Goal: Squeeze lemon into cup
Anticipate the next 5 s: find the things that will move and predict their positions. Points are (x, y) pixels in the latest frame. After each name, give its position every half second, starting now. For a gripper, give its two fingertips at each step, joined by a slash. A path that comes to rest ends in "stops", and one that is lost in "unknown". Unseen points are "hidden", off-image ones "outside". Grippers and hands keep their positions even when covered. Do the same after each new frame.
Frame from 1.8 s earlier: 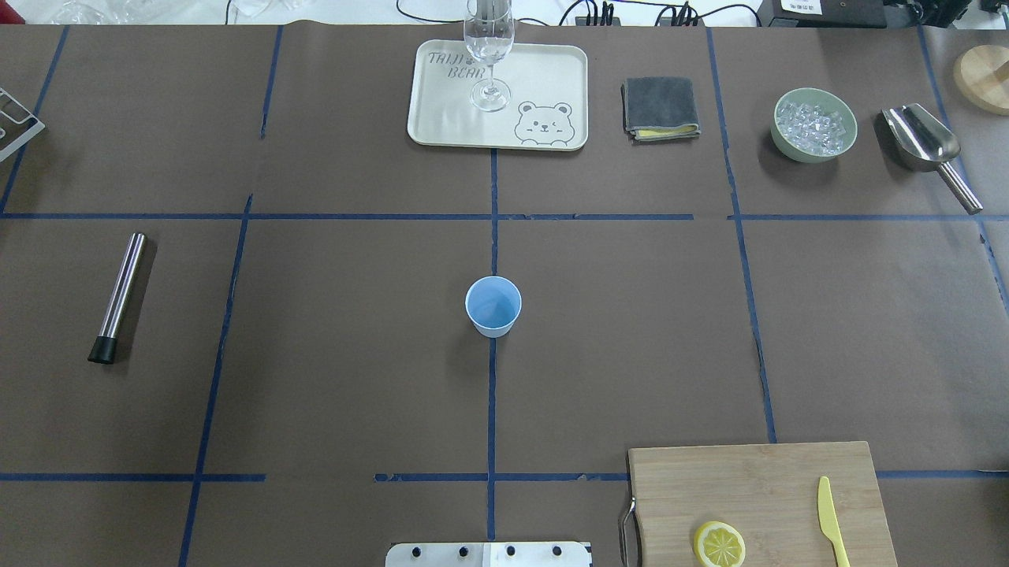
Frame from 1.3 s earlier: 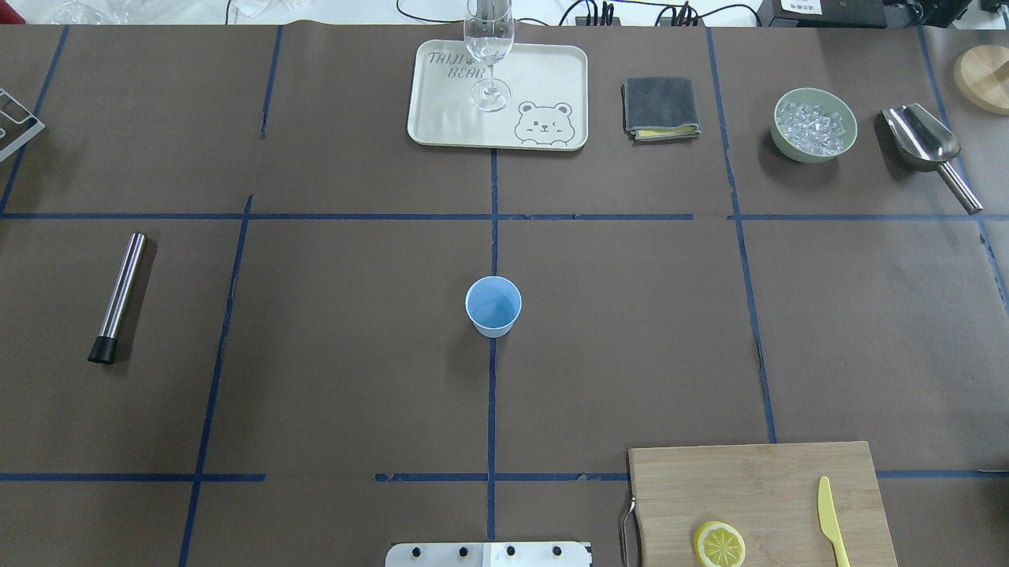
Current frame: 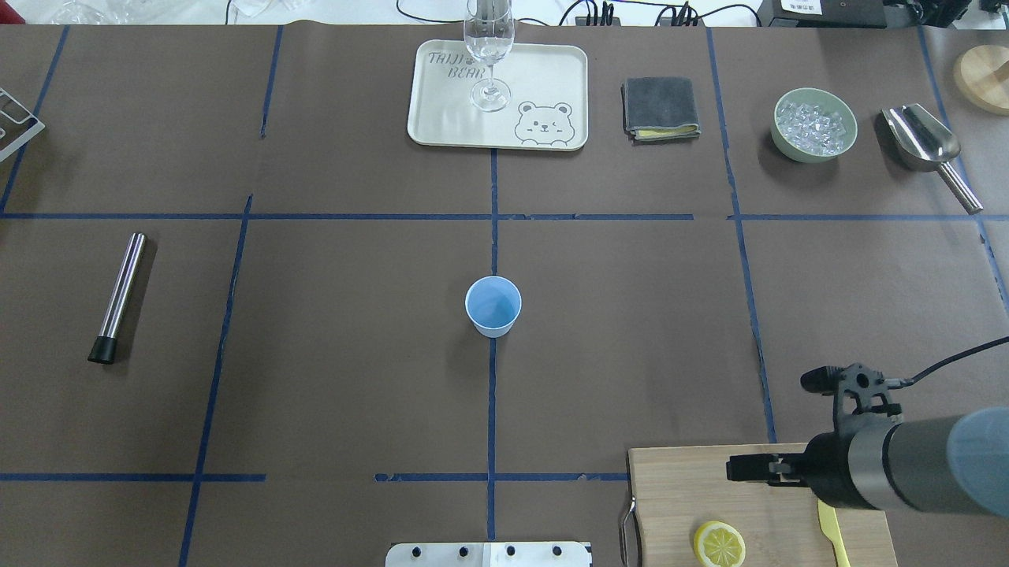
robot's right gripper: (732, 467)/(793, 471) (656, 535)/(727, 542) (656, 537)/(727, 545) (676, 528)/(746, 537) (677, 524)/(746, 535) (680, 524)/(748, 536) (684, 530)/(747, 540) (687, 537)/(748, 547) (694, 542)/(738, 550) (693, 543)/(732, 550) (682, 531)/(722, 540)

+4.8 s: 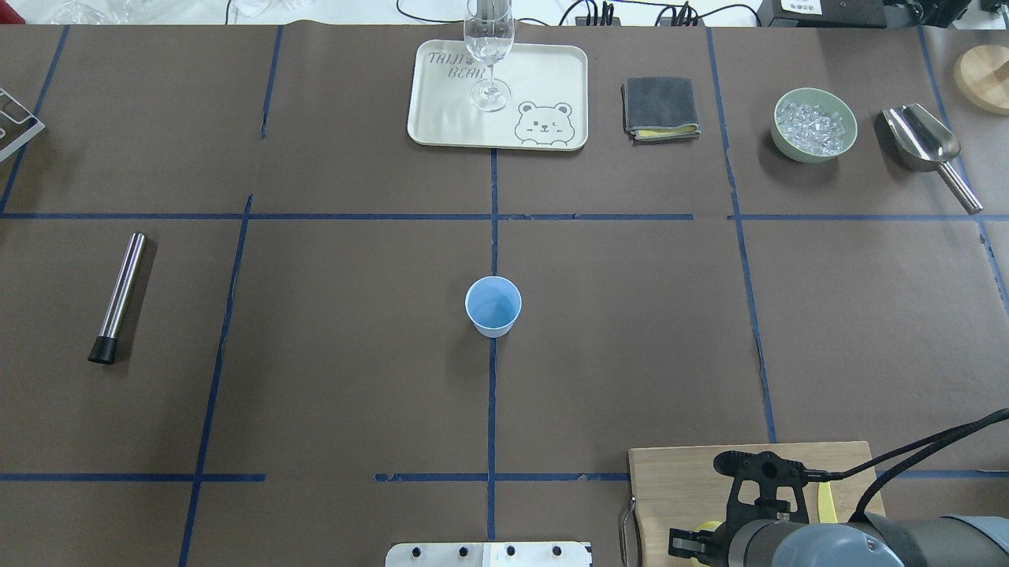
lemon slice: (717, 543) (683, 514) (597, 403) (528, 311) (507, 297) (496, 293) (495, 300) (494, 308) stops
robot's left gripper: outside outside outside outside outside outside outside outside outside (24, 227)/(78, 235) (93, 253)/(144, 262)
robot's right gripper: (688, 541)/(728, 549) (653, 497)/(693, 508) (564, 371)/(600, 387) (486, 264)/(521, 284) (478, 269)/(511, 289) (482, 283)/(518, 304) (478, 293)/(516, 314) (476, 287)/(524, 315) (585, 276)/(646, 302) (743, 272)/(806, 282) (783, 285)/(847, 291)

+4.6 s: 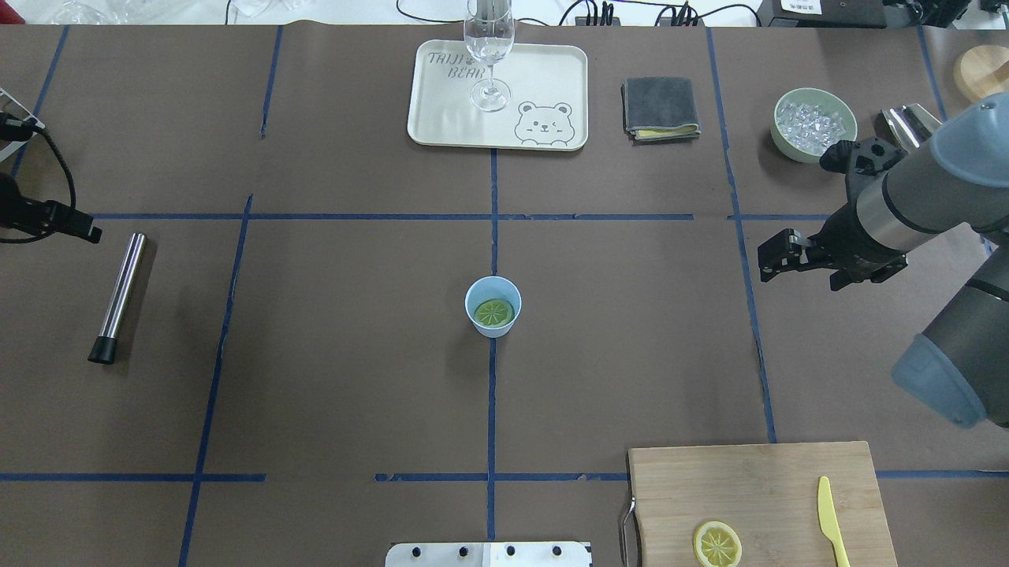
steel muddler with black tip: (118, 298) (117, 295) (116, 293) (132, 279) (221, 209) (353, 170) (449, 185) (501, 214) (510, 238) (507, 249) (505, 253)
robot's left gripper: (46, 231)/(99, 238) (98, 257)/(150, 268) (114, 263)/(142, 270) (142, 245)/(158, 249) (235, 169)/(251, 177) (377, 127)/(394, 138) (462, 133)/(481, 144) (504, 183)/(524, 193) (509, 206)/(528, 215) (507, 214)/(526, 223) (504, 219)/(522, 228)
robot's right gripper: (763, 276)/(827, 284) (785, 286)/(849, 293) (785, 288)/(849, 295) (785, 289)/(849, 296) (794, 292)/(859, 300) (800, 289)/(866, 297) (816, 276)/(882, 286) (824, 276)/(891, 287) stops

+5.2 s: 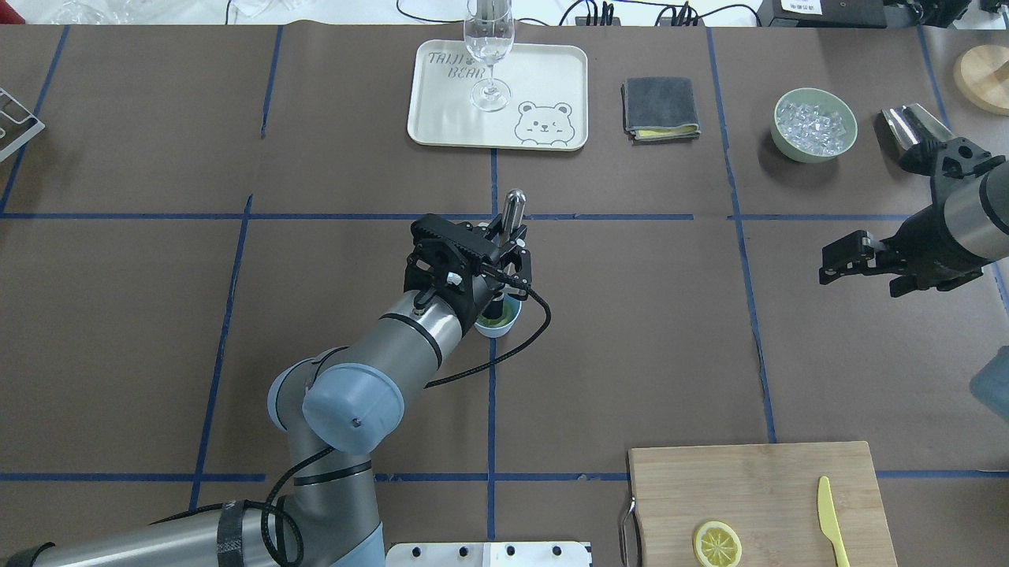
steel muddler with black tip: (504, 255) (503, 259) (502, 262) (514, 236) (493, 217) (462, 220) (308, 253) (154, 275) (109, 314) (101, 320) (98, 322)
robot's left gripper: (503, 221)/(521, 230) (501, 227)/(518, 236) (500, 232)/(517, 241) (516, 203)/(535, 214) (496, 144)/(518, 157) (435, 213)/(452, 227) (296, 206)/(311, 216) (155, 245)/(173, 248) (111, 281)/(130, 280) (104, 285)/(123, 286) (105, 287)/(123, 289)

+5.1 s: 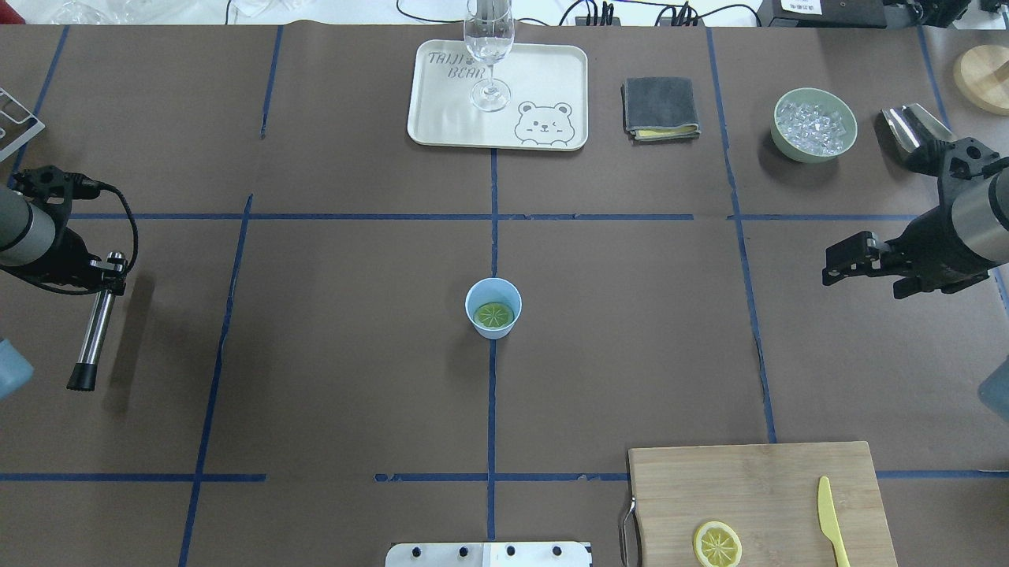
robot's left gripper: (105, 288)/(123, 289) (109, 291)/(127, 293) (114, 293)/(132, 295) (105, 291)/(146, 295) (93, 269)/(150, 278) outside/(6, 189) outside outside outside outside outside
robot's right gripper: (827, 280)/(893, 292) (827, 280)/(893, 292) (826, 280)/(893, 292) (825, 279)/(892, 292) (828, 280)/(895, 292) (903, 267)/(970, 268) outside outside outside outside outside

